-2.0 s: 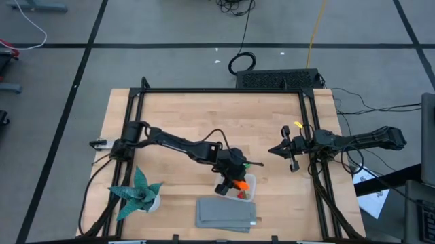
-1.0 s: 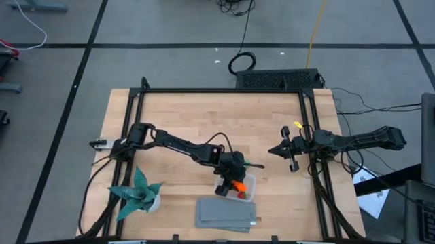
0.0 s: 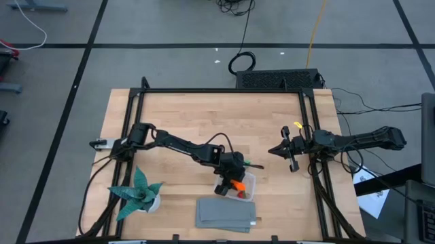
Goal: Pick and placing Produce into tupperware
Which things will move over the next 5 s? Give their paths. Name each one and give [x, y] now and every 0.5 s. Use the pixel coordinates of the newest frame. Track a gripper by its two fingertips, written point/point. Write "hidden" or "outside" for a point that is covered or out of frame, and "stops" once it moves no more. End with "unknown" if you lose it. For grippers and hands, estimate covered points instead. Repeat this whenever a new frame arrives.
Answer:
robot's left gripper: [241, 183]/[237, 190] [241, 183]/[237, 189] [240, 184]/[235, 192] [241, 182]/[236, 191] [243, 169]/[238, 179] [238, 155]/[238, 160] [231, 159]/[231, 160] [228, 167]/[228, 168] [232, 162]/[232, 162] [225, 151]/[225, 152] [201, 135]/[201, 136]

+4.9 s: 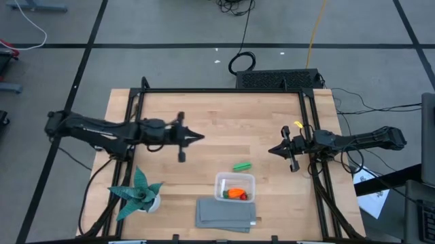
robot's left gripper: [205, 137]/[205, 137] [192, 136]/[193, 137] [188, 131]/[188, 131] [179, 133]/[179, 133] [175, 137]/[175, 137] stops
robot's right gripper: [269, 151]/[269, 151] [269, 151]/[269, 151] [270, 150]/[270, 150] [270, 150]/[270, 150] [269, 150]/[269, 150] [261, 149]/[261, 149] [257, 145]/[257, 145] [248, 137]/[248, 137] [244, 147]/[244, 142] [246, 152]/[245, 142] [245, 159]/[243, 149]

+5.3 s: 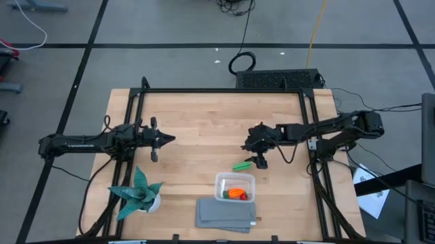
robot's right gripper: [245, 161]/[243, 150] [246, 163]/[244, 153] [245, 164]/[242, 153] [243, 167]/[240, 156] [243, 170]/[240, 159] [244, 171]/[241, 160] [244, 170]/[241, 159] [245, 171]/[241, 160] [248, 171]/[243, 161] [245, 172]/[241, 161] [243, 173]/[239, 162]

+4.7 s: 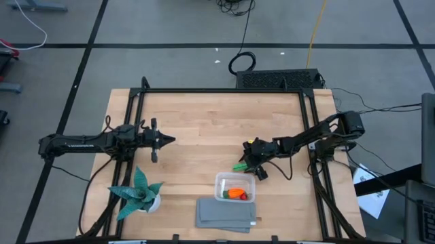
green toy vegetable: [242, 166] [241, 167] [243, 166] [245, 160] [247, 156] [249, 154] [251, 152] [251, 151] [249, 160] [245, 171] [235, 176]
robot's right gripper: [243, 172]/[239, 162] [243, 172]/[239, 164] [242, 169]/[240, 164] [243, 162]/[241, 157] [244, 159]/[243, 153] [247, 158]/[246, 152] [248, 156]/[247, 149] [248, 155]/[247, 149] [247, 164]/[245, 157] [243, 175]/[241, 169] [233, 180]/[231, 174]

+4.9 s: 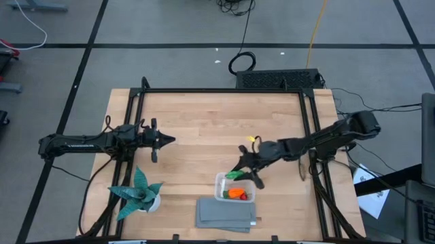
red toy strawberry: [244, 197] [244, 197] [244, 195] [245, 195] hidden hidden hidden hidden [249, 186] stops
robot's right gripper: [234, 179]/[232, 173] [232, 184]/[230, 178] [233, 187]/[231, 181] [232, 188]/[230, 182] [232, 185]/[230, 179] [234, 184]/[231, 178] [234, 184]/[231, 177] [233, 185]/[230, 177] [233, 178]/[230, 171] [233, 176]/[233, 176] [226, 180]/[226, 180]

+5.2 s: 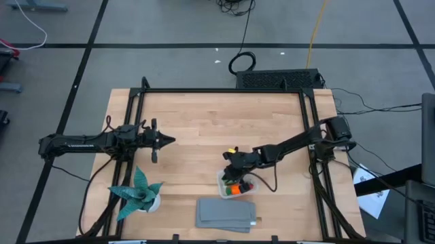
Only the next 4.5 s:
orange toy carrot: [237, 189] [235, 187] [231, 182] stops
green toy vegetable: [232, 180] [232, 178] [231, 172] stops
robot's right gripper: [223, 179]/[223, 179] [221, 175]/[221, 175] [220, 169]/[220, 169] [220, 172]/[220, 172] [221, 175]/[221, 175] [219, 165]/[219, 165] [220, 156]/[220, 156] [223, 159]/[223, 159] [222, 158]/[222, 158] [228, 149]/[228, 149]

